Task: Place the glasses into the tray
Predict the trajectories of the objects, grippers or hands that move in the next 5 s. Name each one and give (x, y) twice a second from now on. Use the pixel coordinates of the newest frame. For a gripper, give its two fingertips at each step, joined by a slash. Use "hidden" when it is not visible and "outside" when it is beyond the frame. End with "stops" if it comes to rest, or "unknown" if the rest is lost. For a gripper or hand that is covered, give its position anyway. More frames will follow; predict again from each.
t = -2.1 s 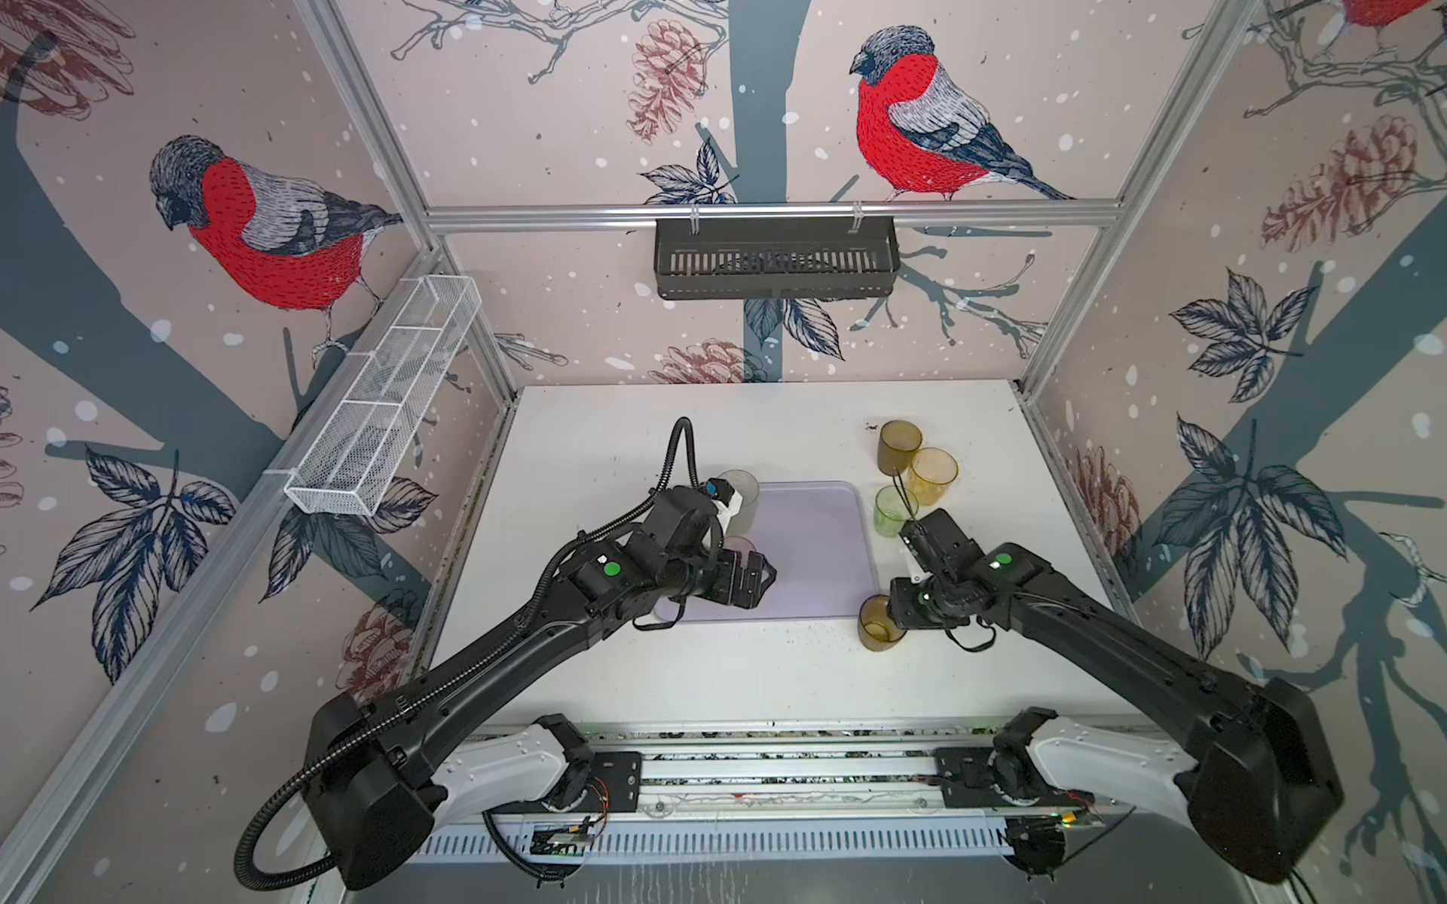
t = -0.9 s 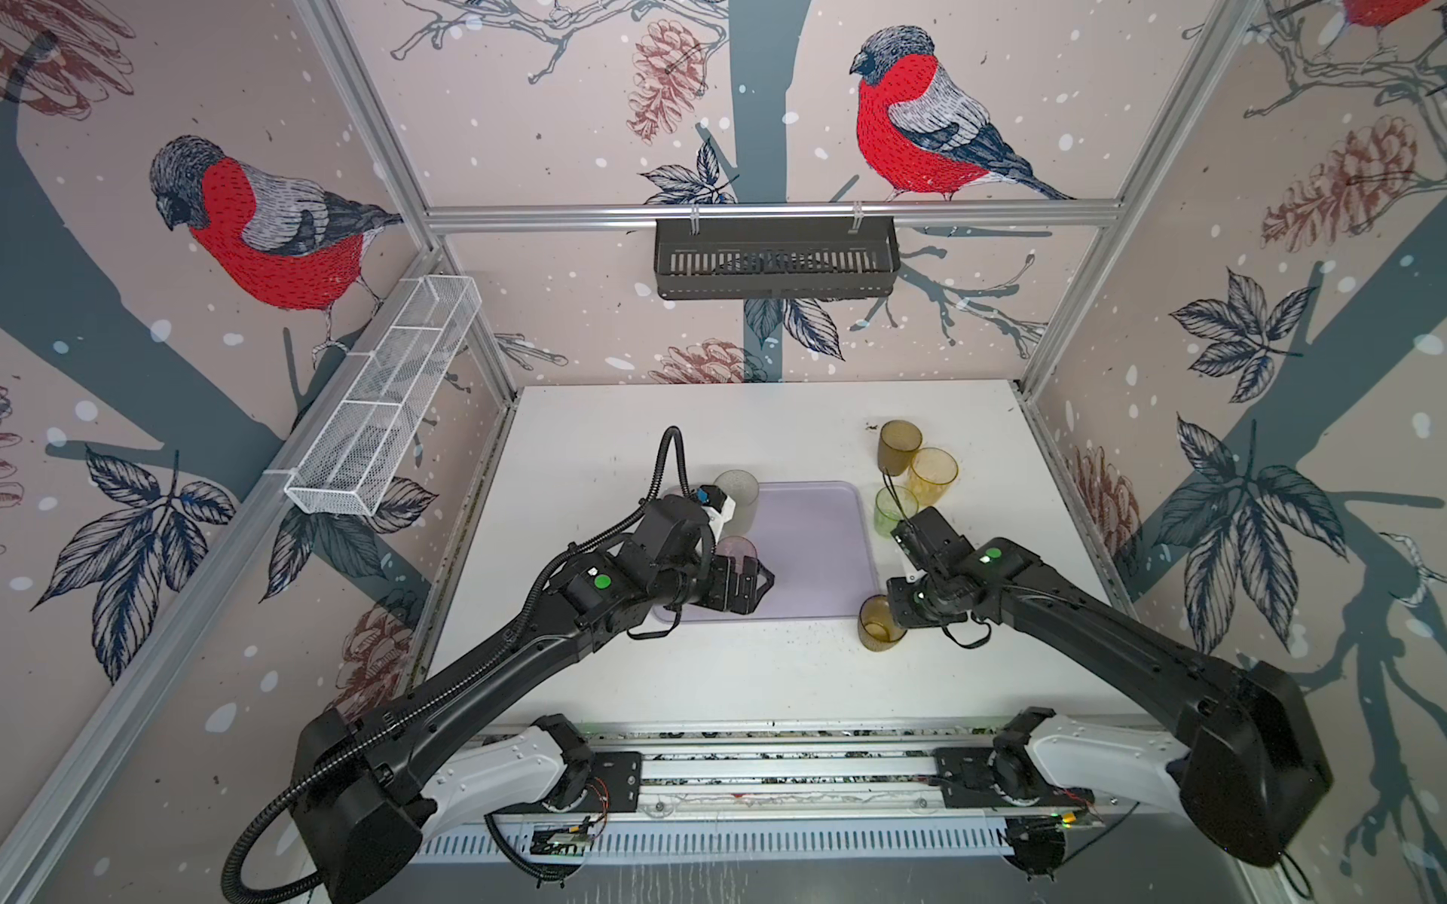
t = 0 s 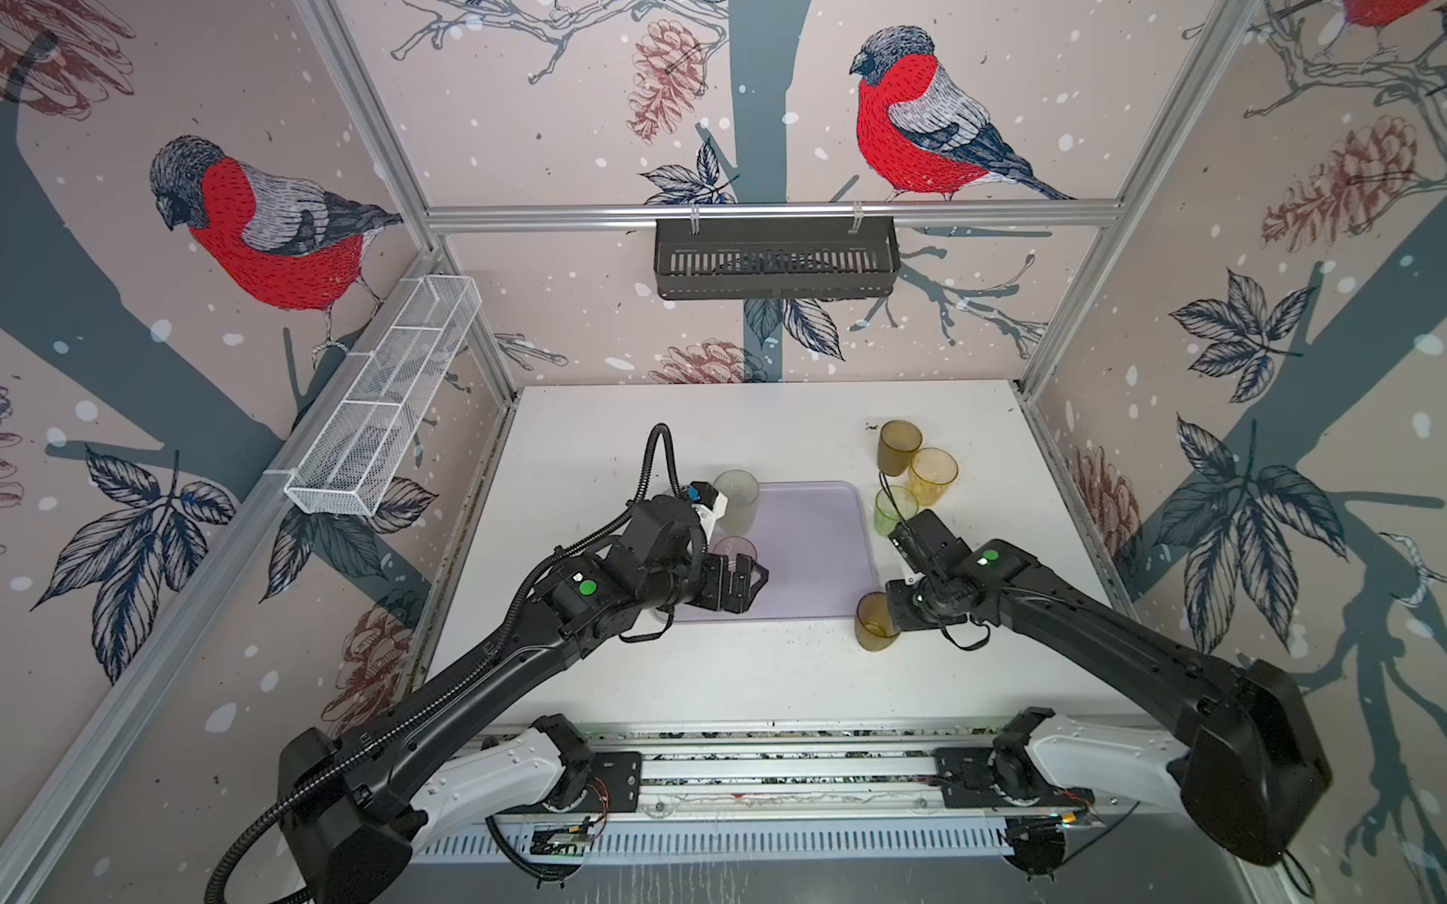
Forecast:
brown glass: (875, 619) (877, 612) (873, 597) (861, 571) (844, 549) (825, 531) (811, 517) (803, 511) (797, 508) (787, 501) (782, 504)
robot's left gripper: (714, 565)/(767, 577) (714, 565)/(767, 576) (710, 568)/(763, 576) (704, 560)/(758, 567) (701, 553)/(755, 560) (693, 546)/(748, 552) (693, 538)/(748, 544) stops
robot's right gripper: (892, 609)/(895, 609) (896, 604)/(897, 603) (893, 588)/(894, 588) (883, 562)/(884, 562) (863, 538)/(864, 537) (840, 513)/(841, 513) (824, 500)/(825, 500) (819, 496)/(821, 496) (811, 493)/(812, 493) (800, 485)/(801, 484) (797, 490)/(799, 490)

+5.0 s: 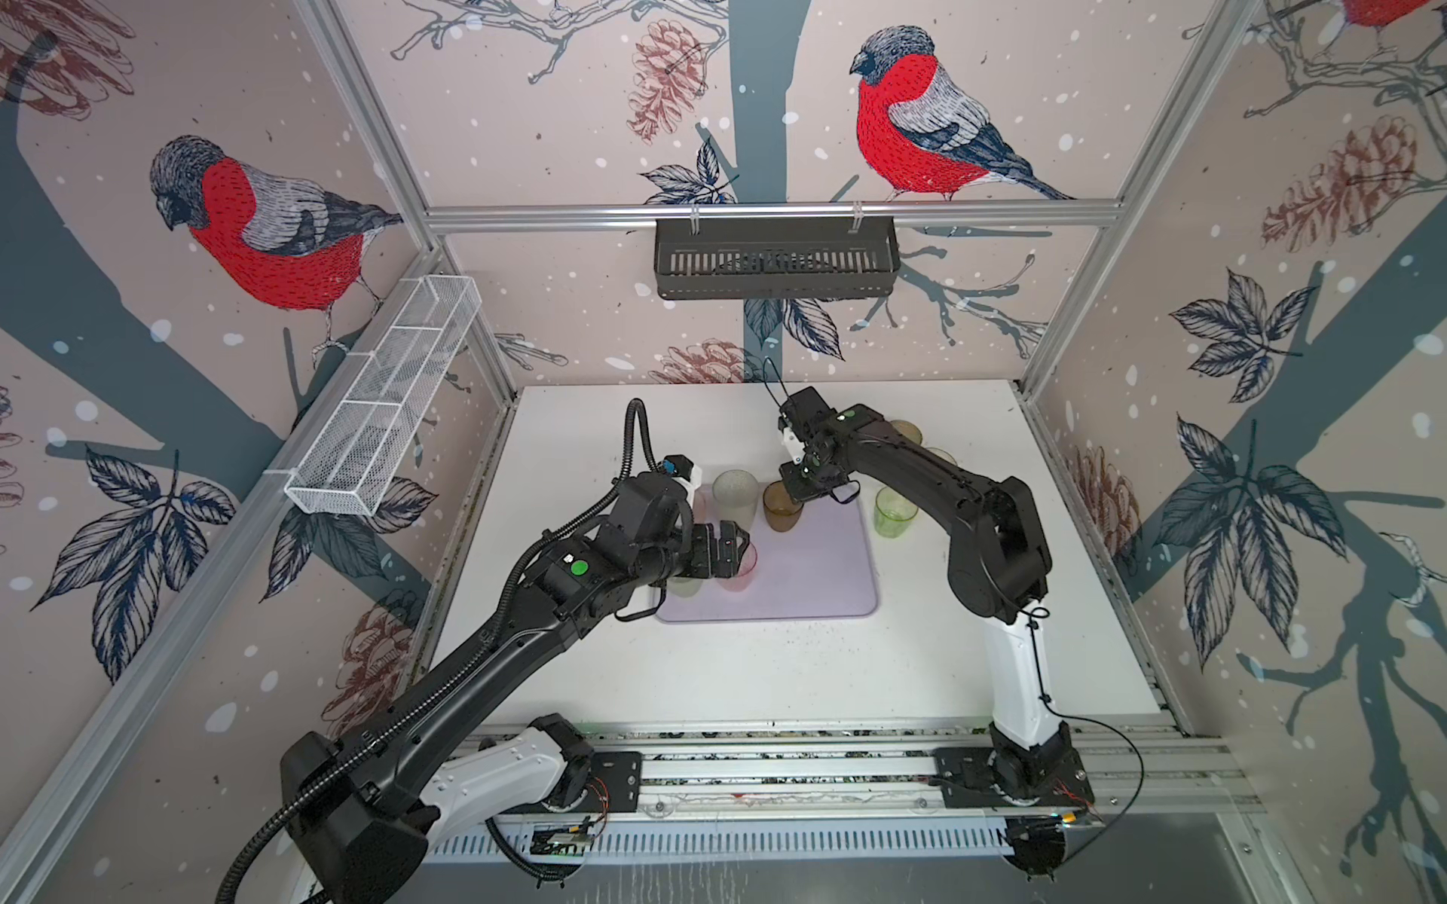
robot's left gripper: (691, 537)/(747, 539) (692, 536)/(748, 538) (692, 535)/(747, 538) (692, 535)/(747, 538) (692, 535)/(748, 538) (692, 546)/(746, 552) (697, 554)/(750, 561) (729, 551)/(783, 556) (757, 523)/(813, 521) (784, 513)/(843, 510) (808, 494)/(865, 507)
robot's right gripper: (797, 490)/(799, 490) (798, 492)/(799, 491) (797, 492)/(800, 491) (794, 494)/(804, 491) (791, 487)/(807, 482) (782, 489)/(804, 484) (785, 489)/(813, 483) (811, 486)/(844, 480) (845, 480)/(877, 475) (856, 480)/(887, 476) (889, 479)/(923, 479)

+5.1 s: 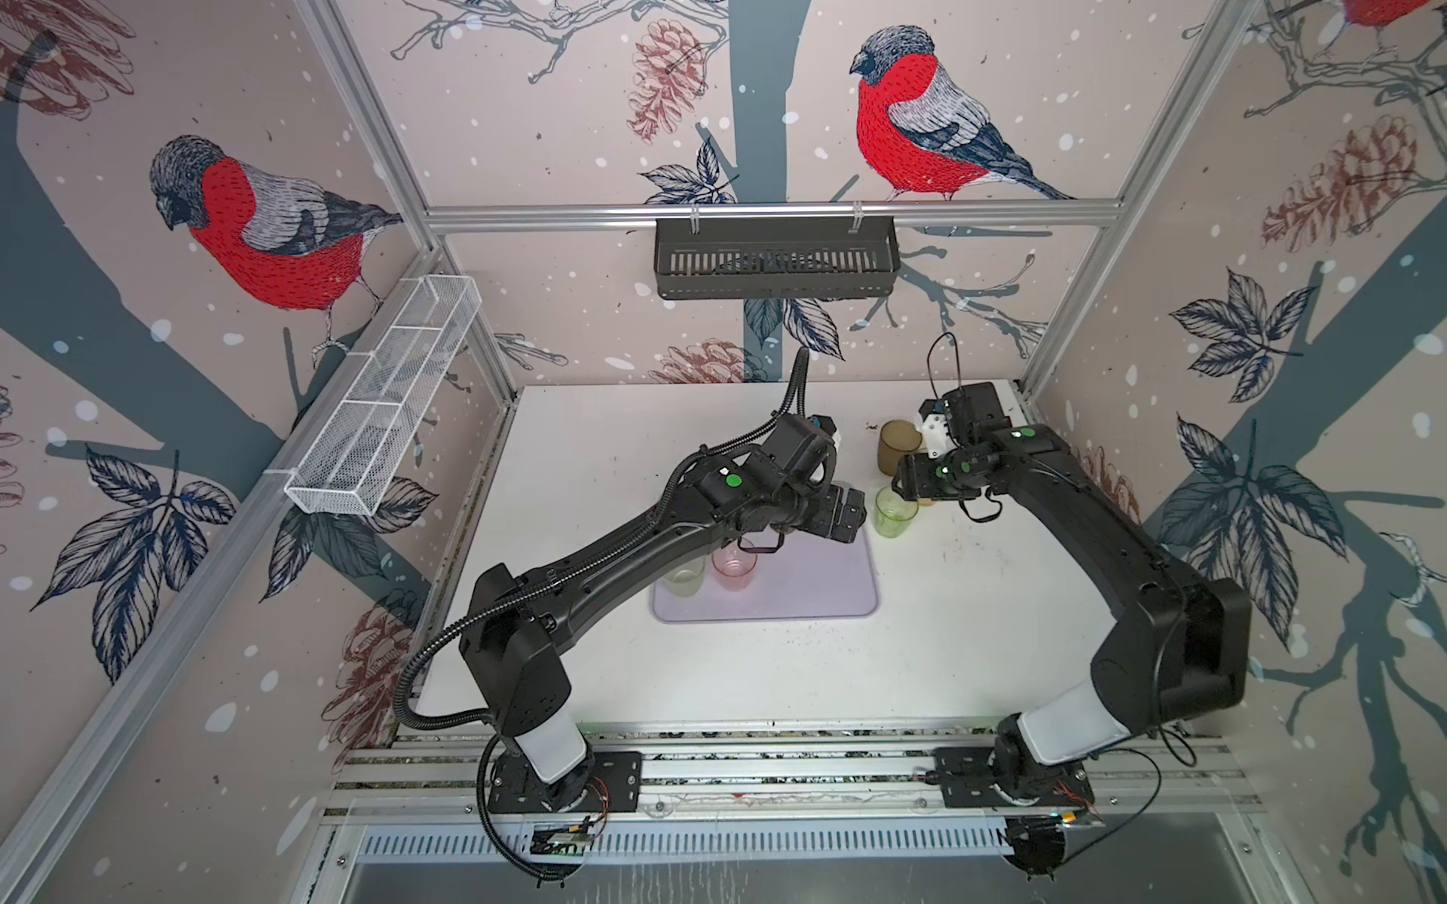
robot's left gripper: (807, 501)/(864, 517) (792, 512)/(848, 534) (783, 515)/(839, 538) (783, 512)/(840, 533) stops

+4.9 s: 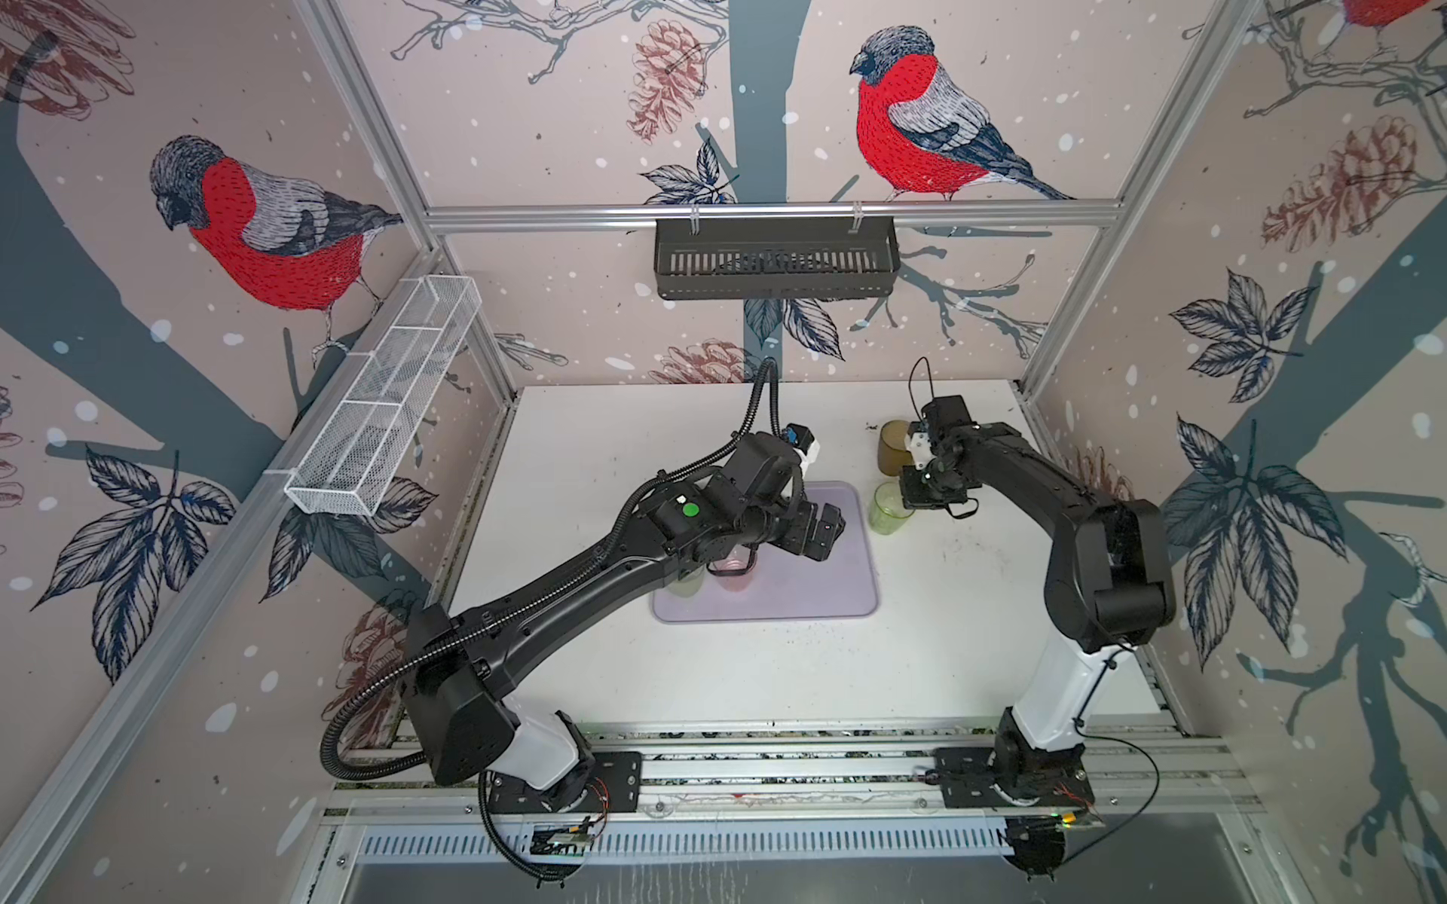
green glass: (891, 506) (888, 503) (883, 502) (874, 504) (860, 507) (840, 519) (819, 536) (800, 546) (789, 554) stops
robot's left gripper: (786, 504)/(843, 526) (784, 508)/(840, 530) (783, 511)/(838, 533) (768, 511)/(822, 529) (756, 512)/(809, 528) (747, 521)/(801, 534) (727, 529)/(782, 537) (714, 535)/(770, 543) (706, 542)/(762, 549) stops
robot's right gripper: (909, 497)/(910, 497) (910, 493)/(911, 493) (900, 495)/(901, 495) (890, 497)/(891, 497) (877, 499)/(879, 499) (860, 512)/(861, 511) (835, 527)/(836, 527) (814, 532)/(815, 531) (806, 540)/(807, 540) stops

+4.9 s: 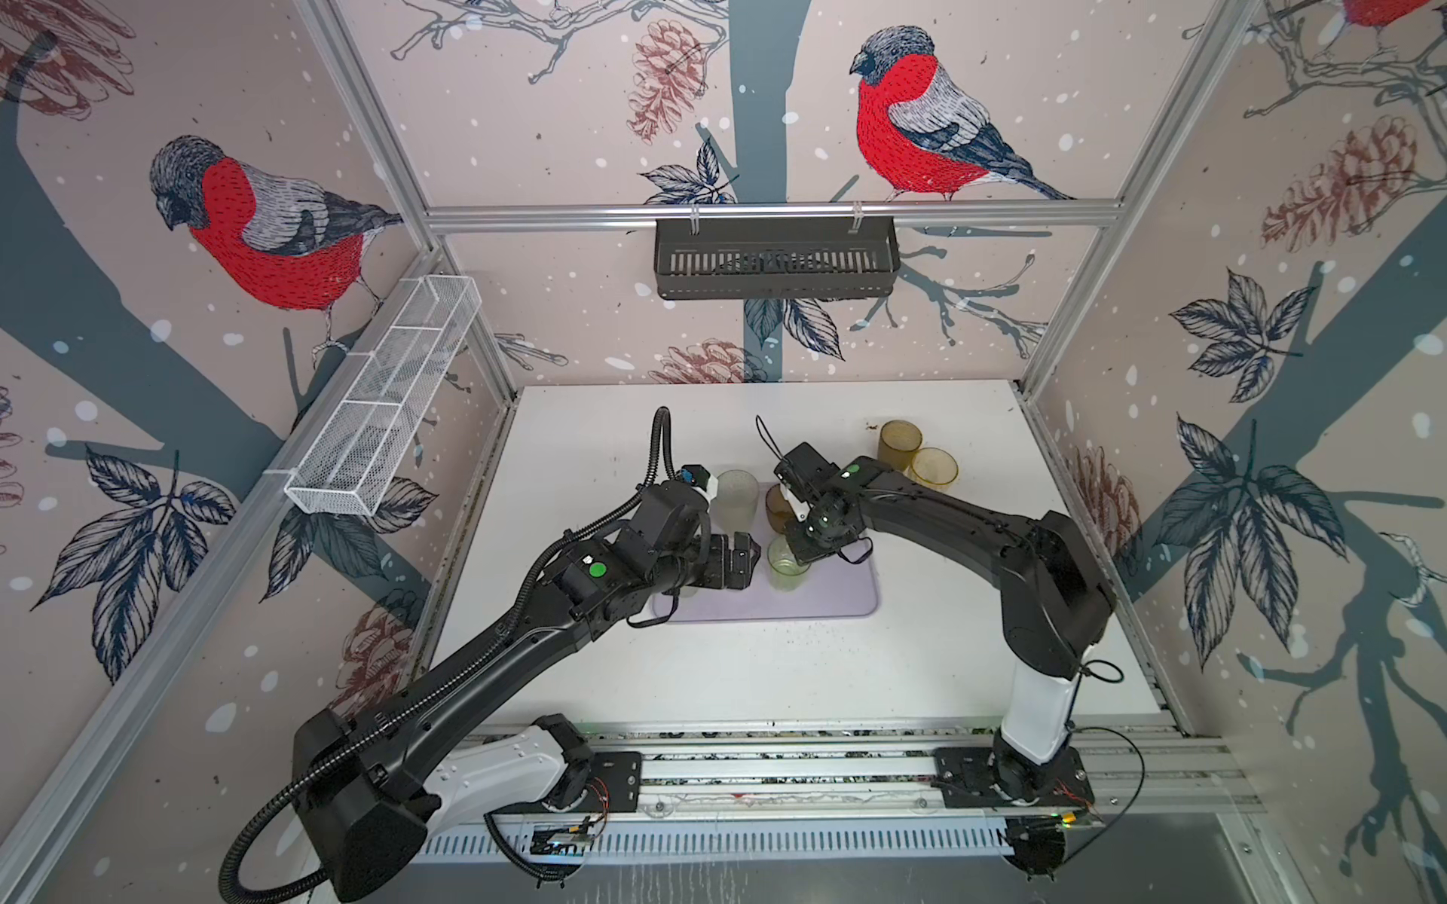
robot's left gripper: (702, 547)/(758, 552) (701, 546)/(758, 551) (702, 547)/(758, 552) (703, 547)/(759, 552) (703, 547)/(759, 552) (702, 546)/(759, 551) (702, 546)/(759, 551) (703, 550)/(759, 555) (709, 543)/(765, 549) (725, 531)/(780, 538) (751, 517)/(806, 527)
robot's right gripper: (802, 548)/(803, 548) (802, 550)/(803, 550) (801, 549)/(803, 549) (803, 548)/(805, 547) (803, 548)/(806, 547) (799, 548)/(808, 545) (797, 542)/(813, 537) (814, 521)/(837, 516) (856, 497)/(881, 495) (894, 487)/(922, 488) (928, 479)/(959, 483)

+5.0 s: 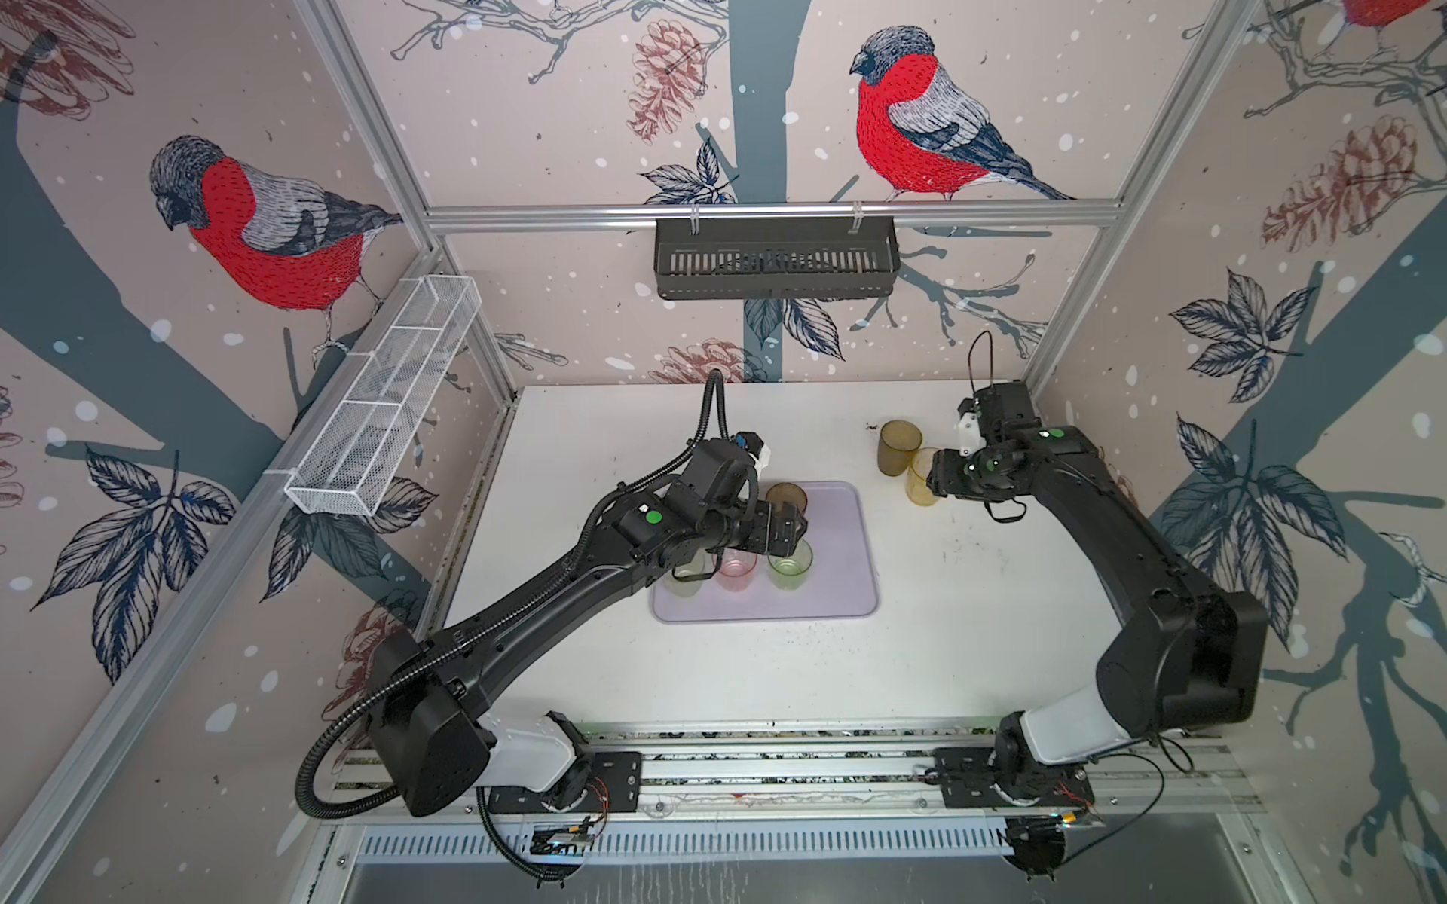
robot's left gripper: (751, 517)/(806, 527) (782, 507)/(837, 523) stops

